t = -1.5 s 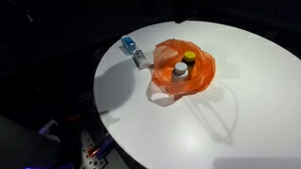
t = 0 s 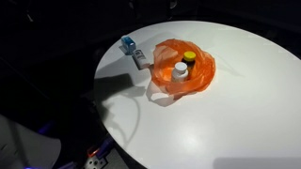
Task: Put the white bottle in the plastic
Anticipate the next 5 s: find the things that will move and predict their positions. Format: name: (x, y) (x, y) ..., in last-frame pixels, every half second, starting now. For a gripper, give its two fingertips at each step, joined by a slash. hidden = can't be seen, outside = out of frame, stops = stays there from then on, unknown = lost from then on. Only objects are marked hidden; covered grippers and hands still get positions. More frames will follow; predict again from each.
white bottle with dark cap: (140, 59) (140, 59) (140, 59) (140, 59) (140, 59) (140, 59) (143, 59) (147, 52) (150, 37) (159, 39) (164, 49)
gripper: (168, 19)/(139, 18) (154, 29)/(127, 30) (151, 33)/(124, 34) (151, 37)/(128, 41) (147, 46)/(130, 51) (148, 49)/(133, 56) (148, 54)/(136, 59) (147, 48)/(139, 52) (149, 30)/(140, 35) (162, 35)/(151, 39) (168, 44)/(156, 48)

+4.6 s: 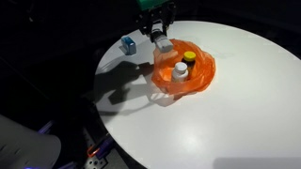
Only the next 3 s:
white bottle with dark cap: (162, 41) (164, 51) (163, 59) (162, 61) (164, 64) (164, 67) (163, 72)
gripper: (164, 37)/(152, 41) (167, 47)/(156, 50) (165, 54)/(154, 57) (164, 57)/(154, 59) (166, 59)/(155, 61) (170, 58)/(154, 62) (168, 52)/(146, 56)

